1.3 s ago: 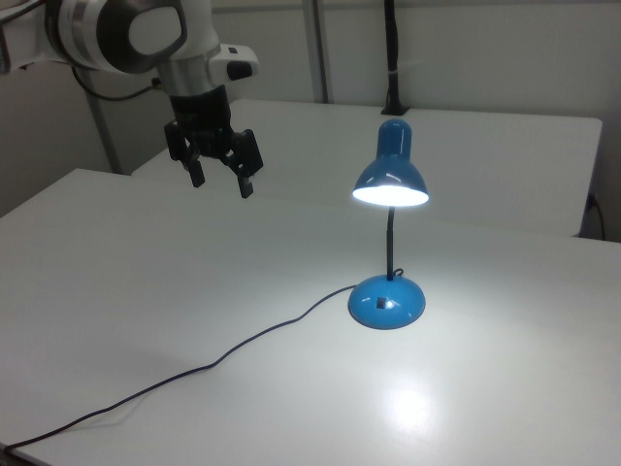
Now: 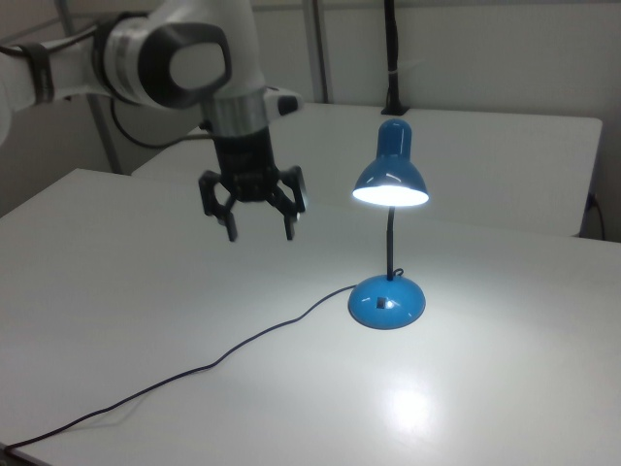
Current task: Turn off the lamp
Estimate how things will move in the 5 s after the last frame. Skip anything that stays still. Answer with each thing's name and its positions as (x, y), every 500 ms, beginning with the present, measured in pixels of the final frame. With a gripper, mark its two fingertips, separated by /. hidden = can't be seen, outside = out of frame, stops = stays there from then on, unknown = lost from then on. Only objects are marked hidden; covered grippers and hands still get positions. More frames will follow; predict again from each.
gripper: (290, 235)/(236, 237) (330, 298)/(315, 299) (363, 312)/(363, 312) (382, 323)/(382, 323) (377, 304)/(377, 304) (381, 302)/(381, 302) (382, 308)/(382, 308) (382, 308)/(382, 308) (382, 310)/(382, 310) (382, 311)/(381, 311) (341, 313)/(338, 312)

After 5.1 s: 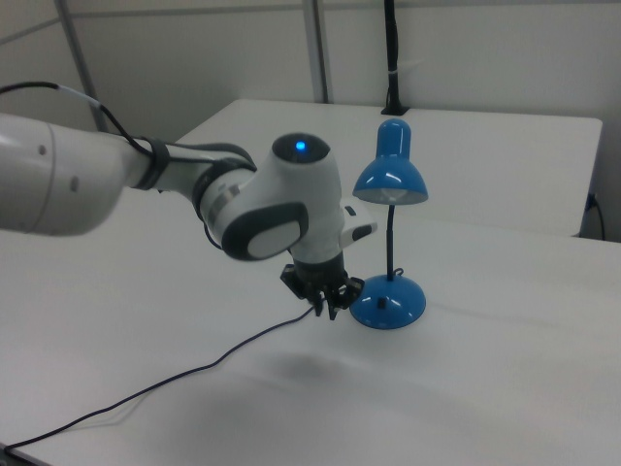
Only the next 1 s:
gripper: (336, 315)/(326, 313) (307, 268)/(256, 255) (258, 189)/(210, 178)

